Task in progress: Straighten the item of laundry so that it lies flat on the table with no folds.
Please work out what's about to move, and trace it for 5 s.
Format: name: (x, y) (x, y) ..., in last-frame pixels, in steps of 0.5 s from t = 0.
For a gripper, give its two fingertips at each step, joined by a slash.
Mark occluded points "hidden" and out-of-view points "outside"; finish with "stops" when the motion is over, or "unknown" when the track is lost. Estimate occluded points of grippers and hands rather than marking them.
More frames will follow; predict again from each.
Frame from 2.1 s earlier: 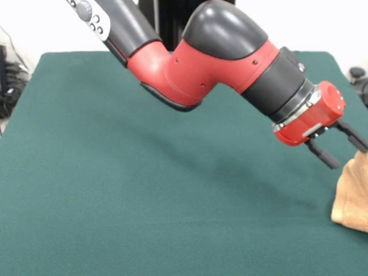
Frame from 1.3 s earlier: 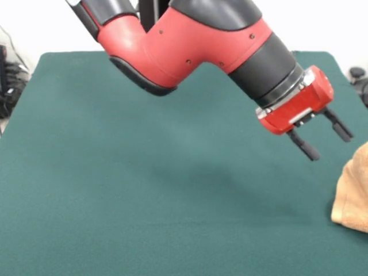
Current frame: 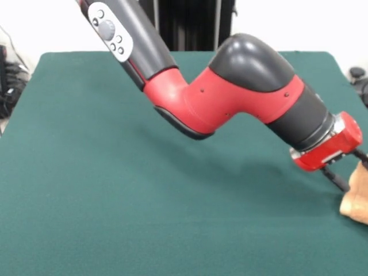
orange towel: (358, 194) (362, 192) (363, 189) (363, 191) (363, 191) (363, 191) (363, 191) (363, 191) (362, 190) (359, 187) (358, 190)
gripper: outside/(356, 187) outside outside outside outside outside outside outside outside outside outside

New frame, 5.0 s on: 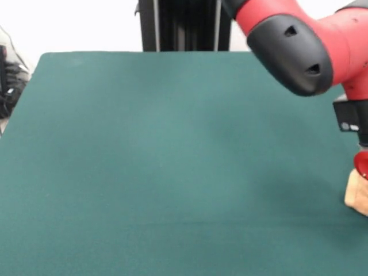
orange towel: (358, 190) (358, 186) (358, 184) (358, 184) (358, 184) (358, 184) (358, 184) (358, 184) (358, 183) (360, 179) hidden
gripper: outside outside (365, 217)/(365, 217) (308, 248)/(308, 248) outside (231, 253)/(231, 253) (281, 221)/(281, 221) (346, 190)/(346, 190) outside outside outside

